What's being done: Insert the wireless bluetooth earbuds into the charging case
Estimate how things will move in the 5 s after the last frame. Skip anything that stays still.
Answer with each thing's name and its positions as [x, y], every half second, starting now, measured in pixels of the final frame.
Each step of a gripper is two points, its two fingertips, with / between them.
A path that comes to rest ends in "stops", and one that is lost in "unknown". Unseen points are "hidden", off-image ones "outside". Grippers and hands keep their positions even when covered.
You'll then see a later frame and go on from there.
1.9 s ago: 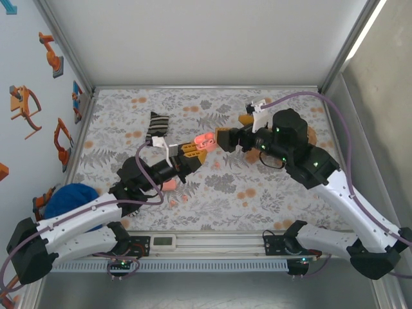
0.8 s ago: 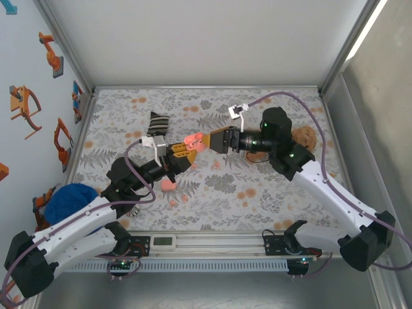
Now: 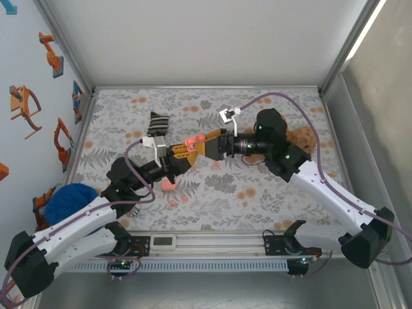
pink charging case: [196, 143] [197, 147] [197, 148] [198, 150] [199, 154] [199, 156] [199, 156] [200, 156] [201, 155] [206, 156] [215, 158]
robot's left gripper: [194, 150]/[195, 154] [194, 150]/[195, 154] [194, 150]/[195, 154] [194, 152]/[196, 156] [195, 157]/[196, 161] [195, 159]/[196, 163] [196, 159]/[197, 163] [197, 159]/[198, 163] [197, 159]/[198, 164] [196, 151]/[199, 160] [185, 148]/[192, 160]
robot's right gripper: [196, 147]/[201, 141] [199, 147]/[203, 140] [201, 149]/[206, 140] [214, 157]/[223, 139] [216, 168]/[223, 144] [208, 169]/[210, 148] [203, 163]/[204, 151] [203, 162]/[203, 153] [202, 160]/[202, 155] [203, 156]/[204, 152] [211, 151]/[213, 148]

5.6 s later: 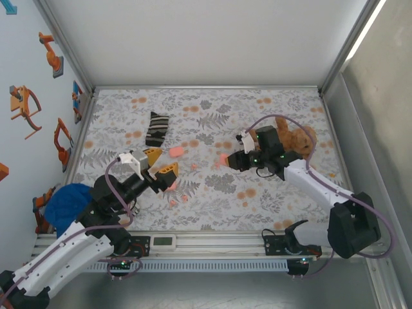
pink charging case: [226, 160] [231, 168] [234, 172] stops
robot's left gripper: [161, 150]/[176, 164] [156, 151]/[172, 164] [156, 152]/[172, 165] [155, 153]/[171, 165] [155, 153]/[171, 166] [154, 153]/[170, 165] [146, 154]/[168, 161] [132, 156]/[155, 157] [123, 167]/[146, 164] stops
robot's right gripper: [226, 160]/[229, 159] [233, 168]/[236, 168] [234, 171]/[237, 172] [235, 171]/[239, 171] [236, 172]/[243, 173] [234, 161]/[245, 160] [228, 153]/[243, 149] [211, 151]/[222, 133] [196, 155]/[198, 133] [187, 157]/[187, 140] [181, 157]/[182, 141]

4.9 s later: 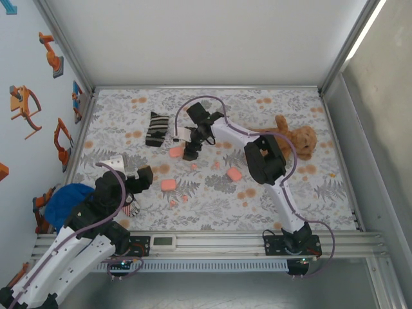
pink charging case: [176, 151] [176, 151] [176, 152] [175, 154] [178, 152] [187, 144] [205, 143] [209, 147] [212, 151] stops
robot's left gripper: [122, 169]/[146, 167] [122, 169]/[146, 167] [122, 169]/[146, 167] [122, 170]/[146, 167] [122, 170]/[146, 168] [128, 166]/[149, 165] [154, 155]/[170, 159] [185, 147]/[195, 153] [202, 152]/[210, 158] [207, 152]/[211, 155] [209, 154]/[212, 156]
robot's right gripper: [183, 157]/[183, 141] [177, 159]/[177, 144] [179, 160]/[178, 149] [179, 159]/[178, 152] [181, 157]/[180, 149] [191, 150]/[192, 140] [208, 151]/[210, 140] [215, 158]/[217, 147] stops

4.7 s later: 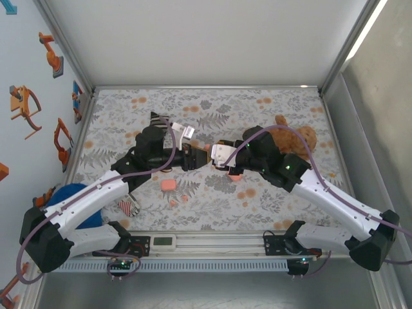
pink charging case: [212, 152] [212, 151] [208, 148] [201, 144] [197, 143] [196, 145] [196, 146] [195, 146] [192, 148] [189, 151] [183, 154]
robot's left gripper: [208, 153]/[212, 156] [210, 154]/[212, 156] [209, 152]/[211, 154] [197, 147]/[199, 150] [194, 146]/[196, 150] [193, 148]/[195, 153] [194, 149]/[195, 154] [193, 147]/[195, 152] [193, 149]/[195, 154] [190, 154]/[192, 159] [181, 158]/[183, 163]
robot's right gripper: [215, 160]/[217, 148] [215, 159]/[217, 148] [213, 166]/[217, 144] [212, 166]/[223, 137] [212, 157]/[222, 131] [206, 149]/[212, 125] [203, 146]/[210, 126] [203, 142]/[211, 123] [203, 136]/[212, 119] [210, 131]/[222, 116] [211, 136]/[226, 127]

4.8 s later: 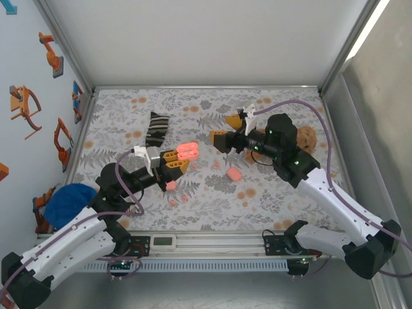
pink charging case: [187, 152] [178, 158] [172, 162] [171, 162] [170, 163] stops
robot's left gripper: [185, 156]/[187, 161] [175, 162]/[178, 167] [169, 165]/[172, 170] [169, 165]/[171, 170] [167, 166]/[169, 171] stops
robot's right gripper: [211, 133]/[225, 121] [209, 140]/[222, 134] [205, 149]/[215, 148] [196, 158]/[205, 157] [191, 162]/[200, 160] [189, 165]/[198, 163] stops

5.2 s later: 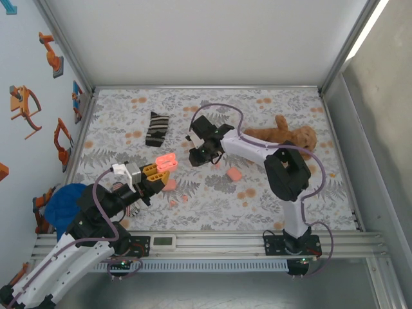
pink charging case: [167, 163] [171, 160] [176, 157] [181, 154] [182, 154] [183, 153] [183, 153] [183, 153] [183, 153] [181, 154] [178, 155]
pink earbud: hidden hidden hidden [191, 138] [187, 144] [182, 151] [180, 153] [179, 154] [178, 156] [178, 157] [175, 158]
robot's left gripper: [164, 167]/[167, 171] [167, 165]/[170, 168] [172, 162]/[175, 165] [179, 159]/[182, 162] [183, 158]/[185, 161] [182, 157]/[184, 161] [182, 158]/[185, 161] [182, 158]/[184, 161] [182, 158]/[184, 161] [180, 158]/[183, 162] [176, 159]/[179, 163]
robot's right gripper: [193, 163]/[196, 162] [194, 146]/[197, 144] [198, 134]/[201, 132] [193, 136]/[195, 133] [185, 144]/[187, 141] [182, 148]/[184, 145] [180, 150]/[182, 147] [179, 154]/[182, 149] [178, 152]/[186, 139] [181, 146]/[198, 127] [203, 132]/[222, 124]

